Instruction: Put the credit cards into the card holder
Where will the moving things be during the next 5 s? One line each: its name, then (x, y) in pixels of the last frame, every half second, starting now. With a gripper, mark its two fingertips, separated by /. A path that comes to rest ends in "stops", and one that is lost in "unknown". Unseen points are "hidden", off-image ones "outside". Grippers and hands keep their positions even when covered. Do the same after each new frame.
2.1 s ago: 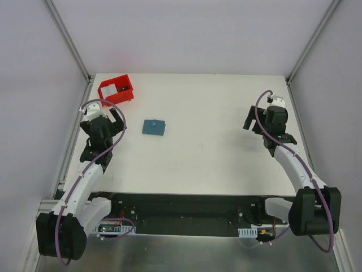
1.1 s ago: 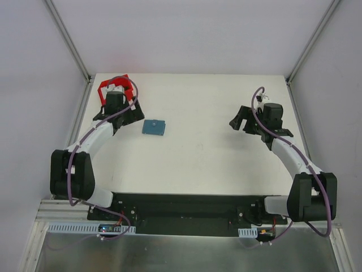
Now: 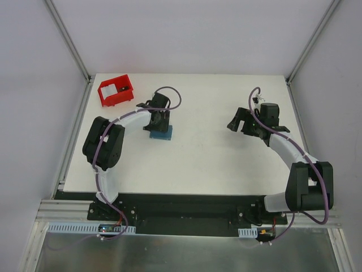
blue card holder: (161, 132) (171, 163) stops
red plastic bin with cards: (116, 91) (116, 91) (116, 91) (116, 91) (116, 91) (116, 91) (116, 91) (121, 94) (140, 103) (160, 114) (170, 121)
robot's left gripper: (153, 130)/(165, 132) (158, 158)/(172, 161) (144, 106)/(163, 106) (128, 92)/(147, 92) (124, 81)/(142, 81) (127, 86)/(143, 85) (130, 88)/(146, 87) (136, 95)/(151, 94) (150, 106)/(166, 104) (172, 120)/(188, 119) (187, 128)/(204, 128)

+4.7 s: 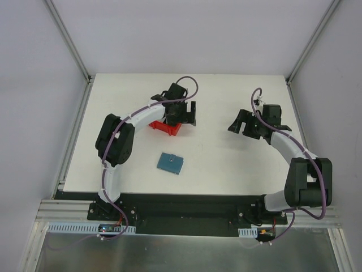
red plastic bin with cards: (167, 120) (173, 123) (174, 124) (174, 124) (174, 124) (175, 124) (177, 125) (182, 128) (188, 130) (189, 129) (191, 128)
robot's left gripper: (180, 125)/(196, 124) (189, 125)/(206, 126) (159, 107)/(179, 108) (117, 136)/(136, 128) (115, 137)/(133, 128) (116, 138)/(134, 129) (117, 137)/(135, 129) (120, 139)/(138, 131) (130, 143)/(147, 137) (140, 152)/(157, 147) (144, 156)/(161, 152)
robot's right gripper: (229, 129)/(243, 133) (230, 128)/(244, 133) (216, 126)/(228, 130) (190, 120)/(204, 123) (186, 123)/(197, 125) (189, 124)/(197, 125) (192, 124)/(196, 125) (200, 125)/(203, 125) (203, 125)/(205, 124) (203, 125)/(205, 125) (205, 122)/(208, 123)

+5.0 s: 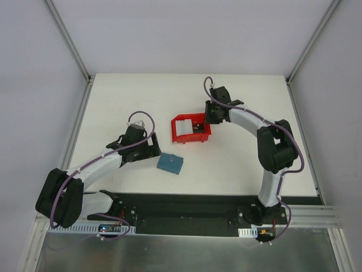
robot's left gripper: (144, 156)/(161, 152) (152, 159)/(167, 157) (149, 162)/(165, 158) (136, 154)/(152, 147) (148, 174)/(160, 165) (155, 175)/(165, 165) (157, 174)/(166, 165) (156, 171)/(164, 164) (155, 164)/(163, 157) (161, 166)/(165, 162) (162, 165)/(162, 165)
robot's right gripper: (205, 122)/(208, 122) (209, 113)/(217, 114) (202, 153)/(208, 151) (209, 153)/(224, 153) (186, 160)/(193, 158) (177, 159)/(183, 157) (176, 169)/(179, 168) (175, 176)/(177, 175) (174, 168)/(179, 167) stops

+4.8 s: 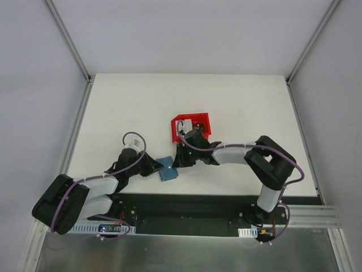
blue card holder: (167, 168) (173, 173) (179, 177) (178, 177) (177, 177) (176, 177) (176, 177) (174, 176) (174, 176) (171, 170) (171, 170)
robot's left gripper: (162, 166)/(163, 166) (169, 163)/(170, 163) (179, 171)/(179, 171) (179, 171)/(179, 171) (177, 171)/(177, 171) (174, 169)/(174, 169) (173, 170)/(174, 170) (173, 169)/(173, 169) (172, 169)/(172, 169) (167, 162)/(167, 162) (168, 164)/(168, 164)
robot's right gripper: (173, 167)/(175, 167) (181, 171)/(184, 170) (180, 174)/(184, 172) (180, 179)/(184, 177) (181, 180)/(182, 180) (180, 179)/(180, 179) (180, 180)/(181, 180) (177, 179)/(178, 178) (178, 182)/(178, 182) (184, 183)/(188, 179) (176, 170)/(184, 169)

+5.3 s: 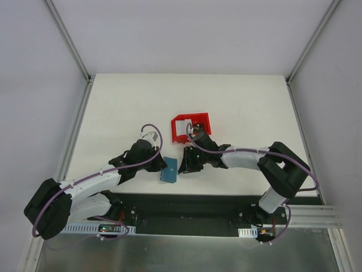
blue card holder: (169, 169) (169, 169) (174, 164) (175, 162) (175, 162) (175, 162) (175, 162) (170, 162) (168, 165) (177, 169) (176, 171)
robot's left gripper: (167, 165)/(167, 165) (163, 166)/(169, 166) (160, 163)/(173, 161) (168, 158)/(179, 158) (173, 159)/(179, 160) (174, 158)/(177, 159) (173, 158)/(173, 158) (163, 160)/(163, 160) (159, 163)/(159, 163) (163, 165)/(163, 165) (163, 166)/(163, 166)
robot's right gripper: (179, 172)/(183, 172) (182, 171)/(182, 171) (183, 165)/(183, 165) (182, 165)/(182, 165) (182, 164)/(182, 164) (182, 163)/(182, 163) (182, 164)/(182, 164) (176, 158)/(176, 158) (189, 164)/(189, 164) (202, 170)/(202, 170) (198, 164)/(205, 163)

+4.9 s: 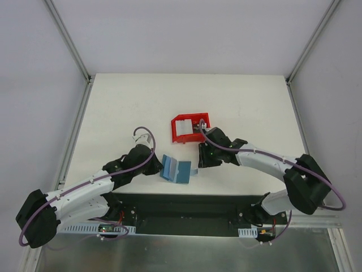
robot's right gripper: (199, 166)/(205, 165) (180, 160)/(190, 159) (171, 167)/(181, 165) (169, 168)/(179, 166) (166, 169)/(176, 166) (167, 169)/(177, 166) (167, 171)/(177, 168) (167, 171)/(178, 168) (174, 168)/(184, 163) (176, 169)/(185, 165) (168, 166)/(178, 163)

